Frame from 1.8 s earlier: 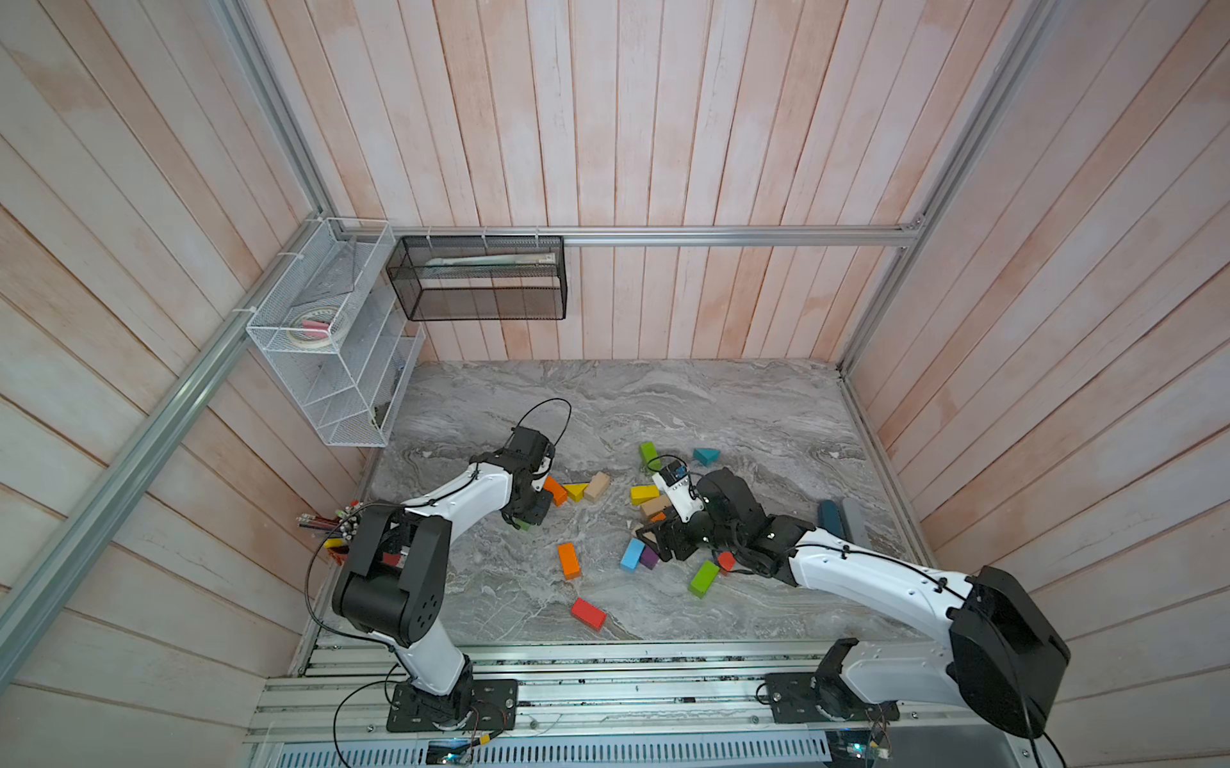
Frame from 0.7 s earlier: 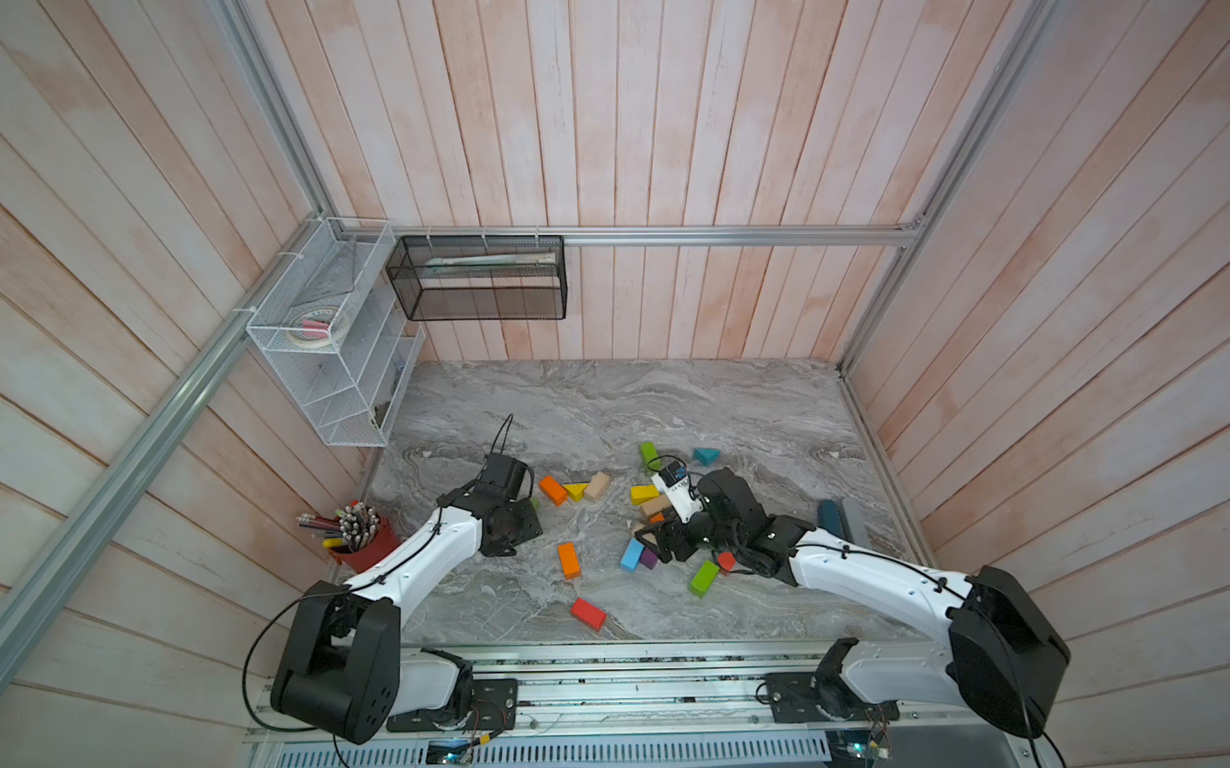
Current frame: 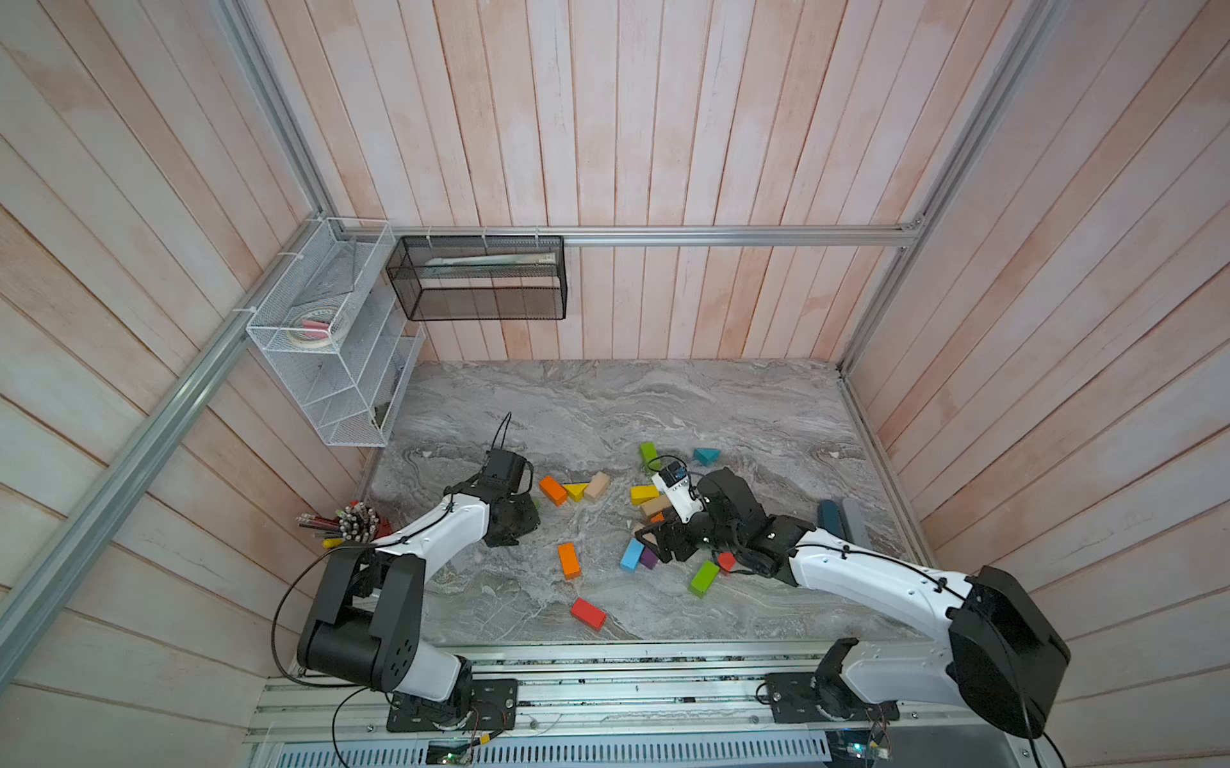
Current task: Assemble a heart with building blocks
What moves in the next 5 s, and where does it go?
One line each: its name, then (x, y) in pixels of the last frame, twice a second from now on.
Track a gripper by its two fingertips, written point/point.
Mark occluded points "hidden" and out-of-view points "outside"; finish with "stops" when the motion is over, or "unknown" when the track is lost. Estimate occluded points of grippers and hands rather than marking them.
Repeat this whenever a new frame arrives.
robot's left gripper: (515, 530)/(530, 523) (516, 517)/(528, 512) (519, 512)/(531, 507) (522, 510)/(534, 506) (519, 501)/(539, 495) (534, 477)/(568, 478) (534, 473)/(573, 483) stops
robot's right gripper: (637, 535)/(662, 516) (637, 535)/(663, 515) (637, 534)/(663, 515) (637, 534)/(663, 515) (640, 516)/(666, 501) (634, 503)/(662, 483) (633, 503)/(656, 483) (639, 493)/(650, 483) (633, 499)/(641, 489) (617, 499)/(624, 489) (613, 498)/(620, 488)

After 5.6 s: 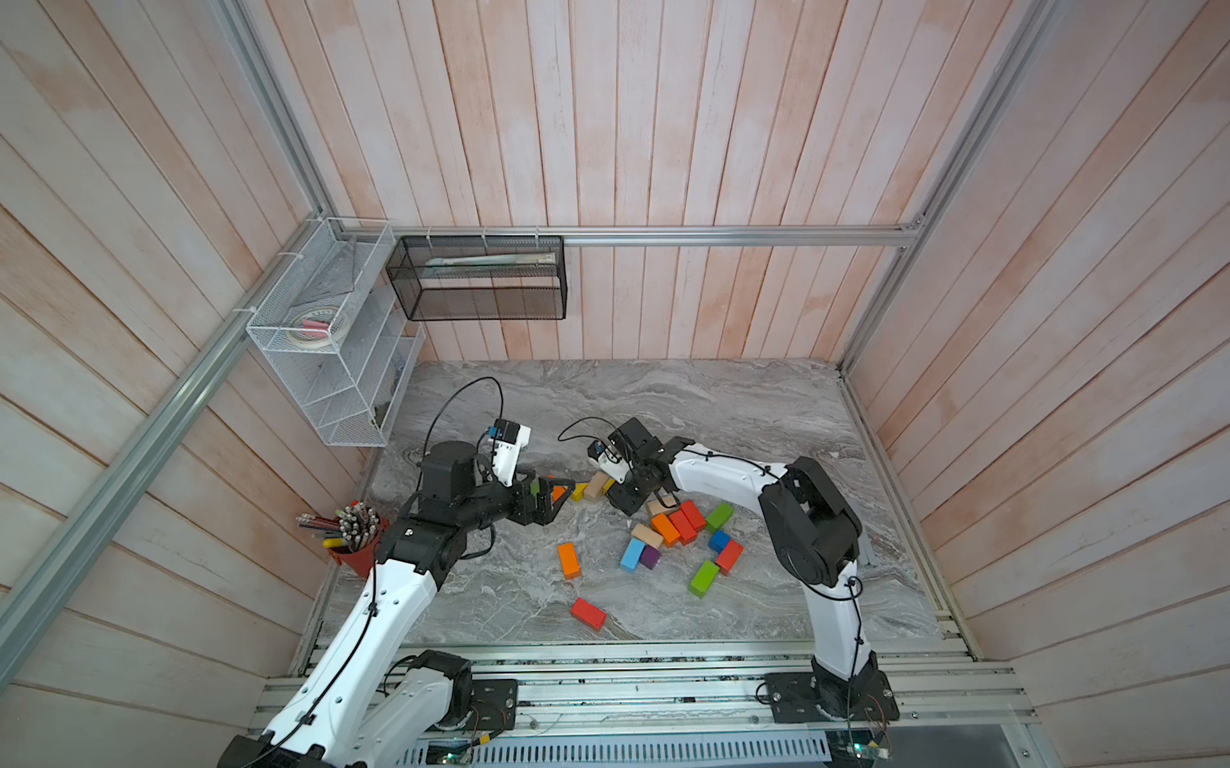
orange rectangular block: (569, 559) (569, 559) (569, 561) (567, 559) (557, 550) (544, 538) (544, 526) stops
robot's left gripper: (537, 474)/(574, 486) (541, 522)/(577, 512) (558, 569)/(588, 556) (558, 569)/(578, 560) (543, 551)/(555, 543) (535, 543)/(546, 534) (538, 531)/(548, 523) (536, 527)/(547, 518) (535, 525)/(546, 516) (530, 527)/(547, 512) (536, 521)/(563, 503)
robot's right gripper: (611, 505)/(627, 484) (628, 521)/(650, 500) (651, 540)/(672, 521) stops

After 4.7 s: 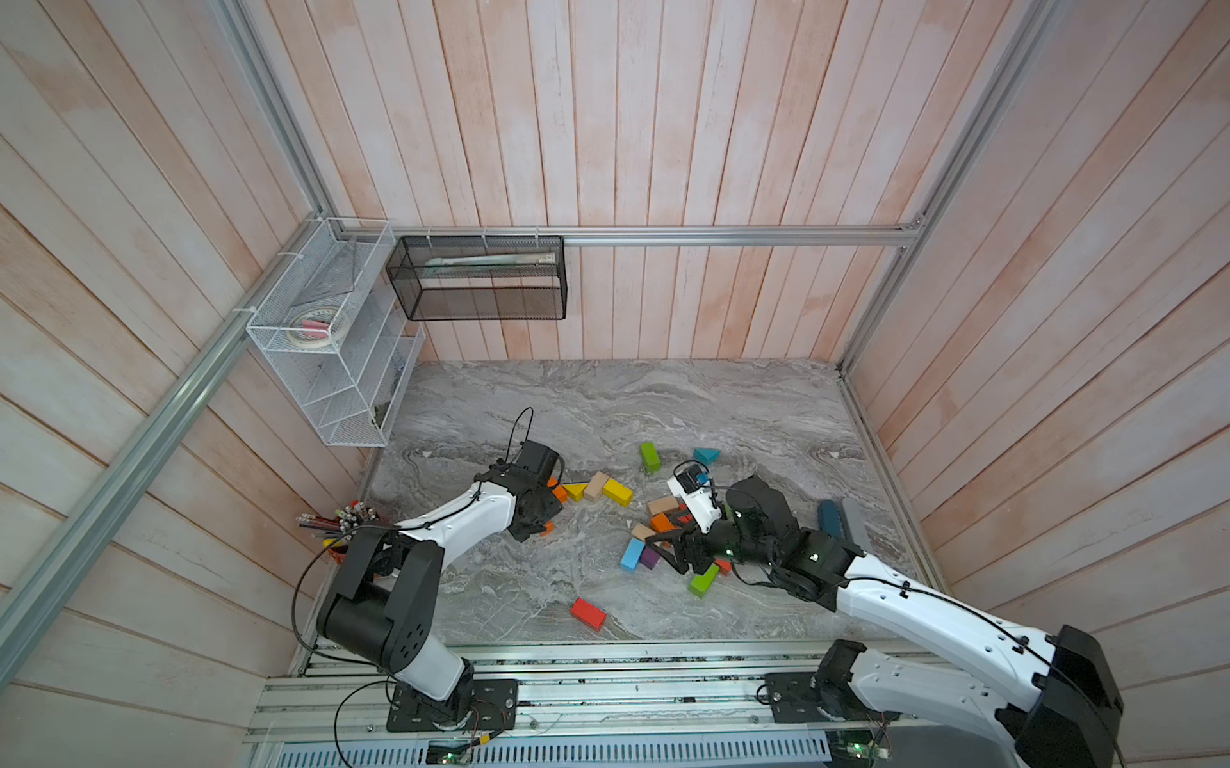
red rectangular block: (588, 612) (588, 612) (588, 612) hidden hidden hidden hidden (615, 513) stops
robot's left gripper: (527, 525)/(549, 507) (545, 552)/(582, 532) (559, 616)/(597, 597) (577, 619)/(596, 609) (588, 569)/(602, 567) (599, 531)/(611, 538) (600, 516)/(610, 524) (610, 512)/(619, 520) stops
robot's right gripper: (647, 541)/(669, 520) (652, 544)/(674, 523) (667, 542)/(692, 523) stops

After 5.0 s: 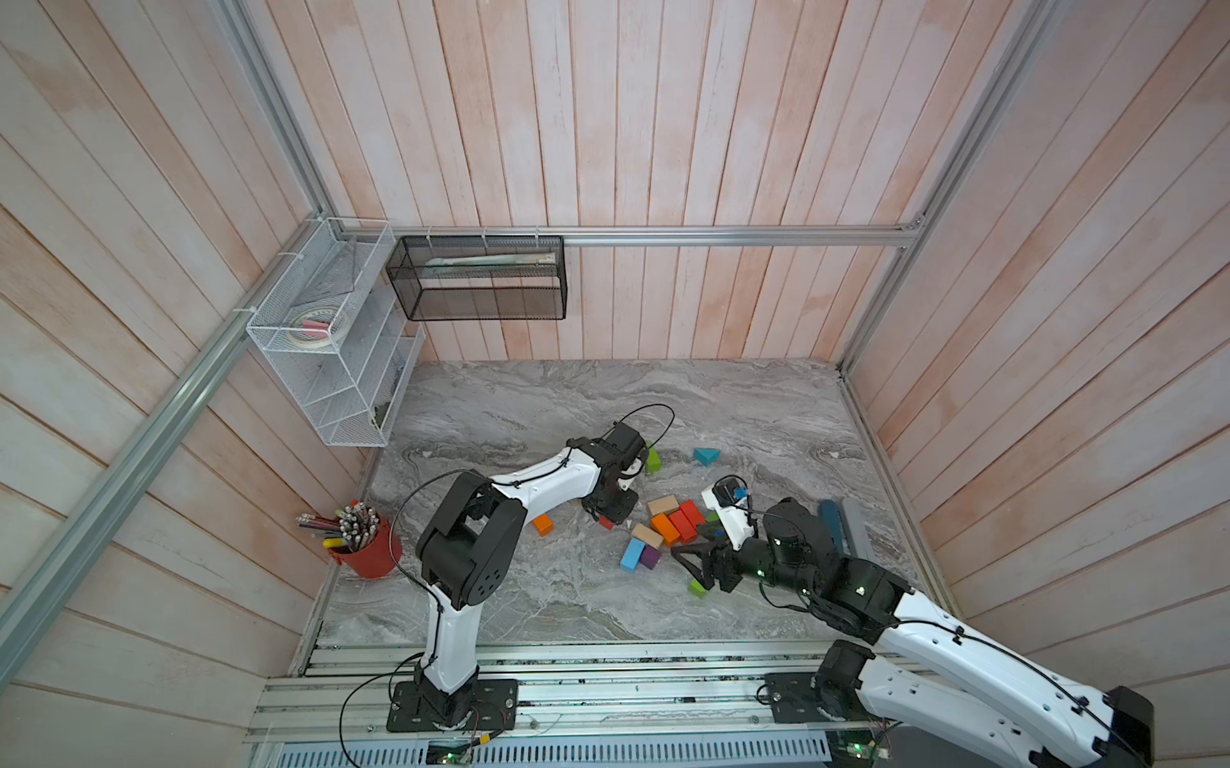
robot's left gripper: (608, 507)/(622, 516) (608, 506)/(625, 517) (612, 489)/(635, 499) (612, 544)/(635, 553) (621, 551)/(644, 561) (628, 551)/(641, 558) (614, 561)/(626, 568) (586, 549)/(598, 556) (586, 543)/(598, 550) (590, 535)/(601, 542) (591, 533)/(604, 542)

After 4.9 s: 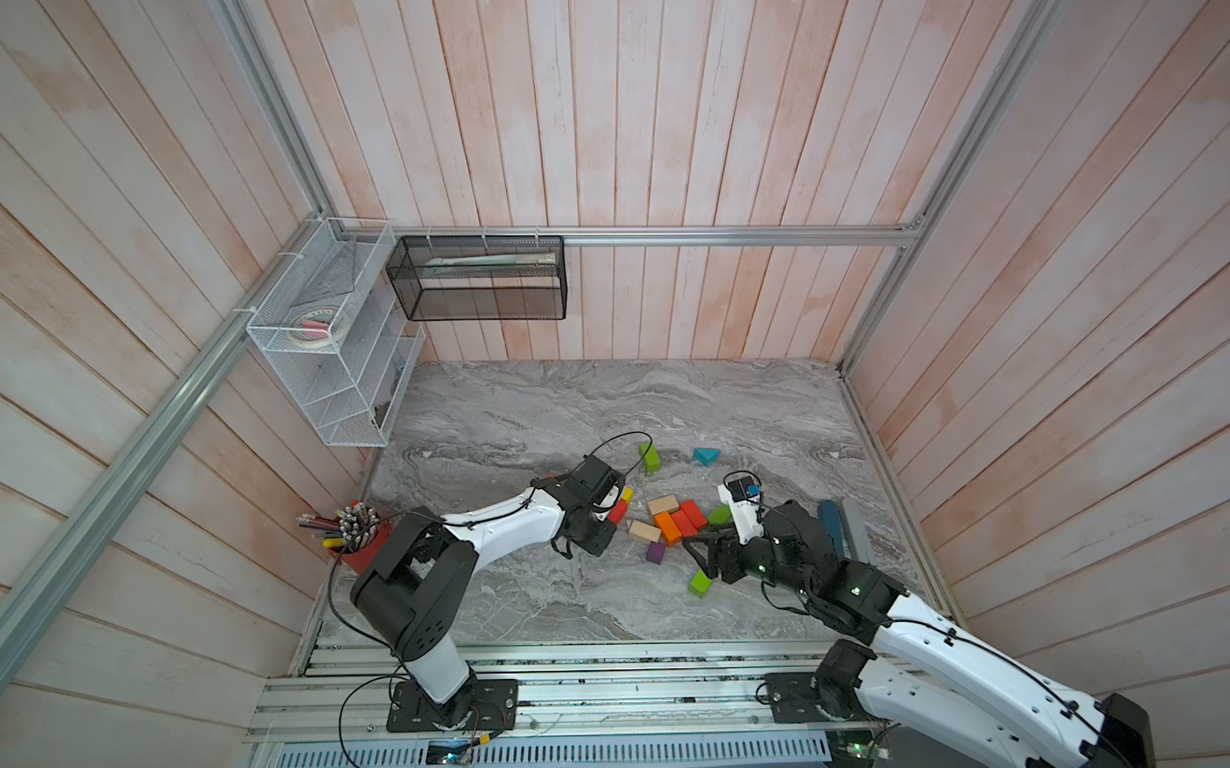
robot's left gripper: (591, 533)/(604, 541) (588, 532)/(605, 543) (584, 497)/(620, 513) (518, 475)/(562, 474) (502, 458)/(543, 454) (500, 453)/(542, 454) (487, 448)/(533, 460) (440, 449)/(495, 454) (441, 449)/(496, 452) stops
robot's right gripper: (684, 540)/(710, 530) (684, 540)/(710, 529) (665, 536)/(689, 521) (637, 526)/(655, 510) (637, 538)/(651, 521) (640, 539)/(648, 528) (601, 507)/(611, 497) (563, 534)/(573, 524) (553, 548)/(564, 539) stops

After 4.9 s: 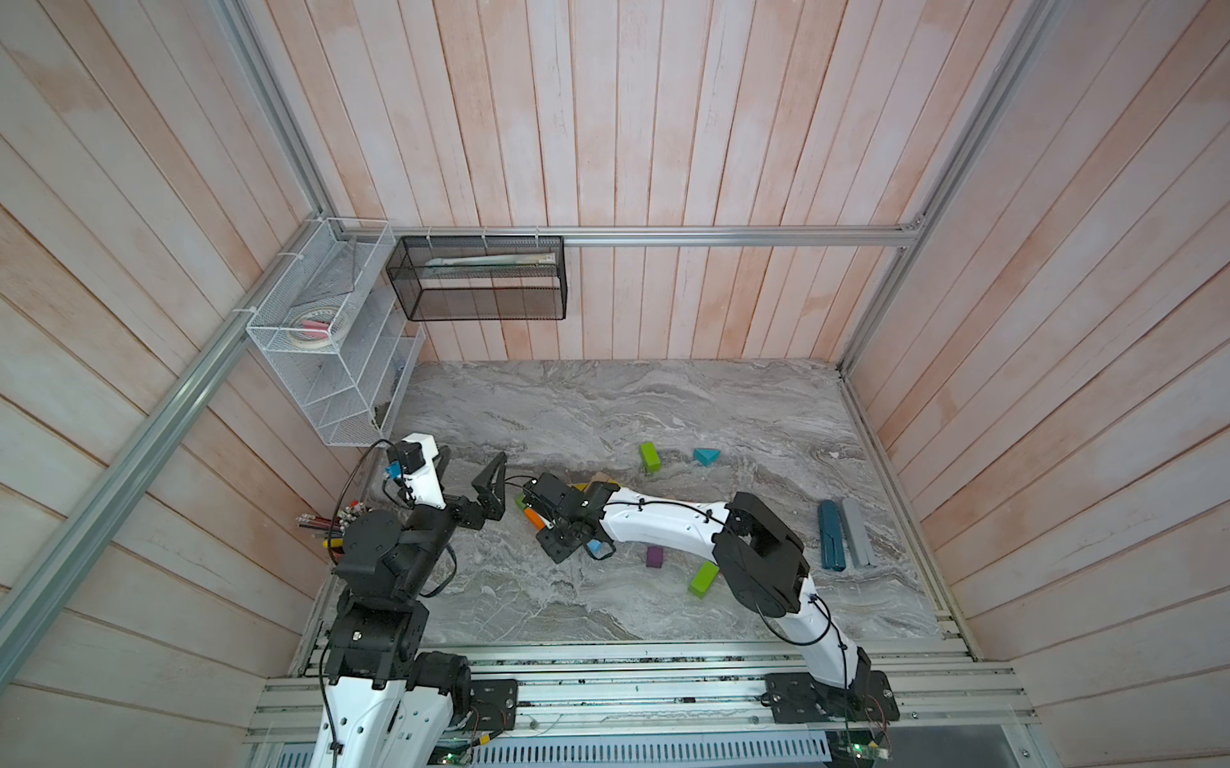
robot's left gripper: (450, 448)/(504, 455) (453, 449)/(506, 456) (474, 449)/(523, 465) (487, 451)/(532, 469) (489, 450)/(534, 470) (489, 450)/(534, 470) (482, 449)/(529, 467) (462, 449)/(513, 458) stops
robot's right gripper: (550, 545)/(561, 535) (543, 543)/(564, 524) (592, 550)/(613, 529) (647, 558)/(670, 544) (641, 553)/(663, 548) (644, 557)/(659, 554) (618, 564)/(629, 556) (580, 558)/(589, 547) stops

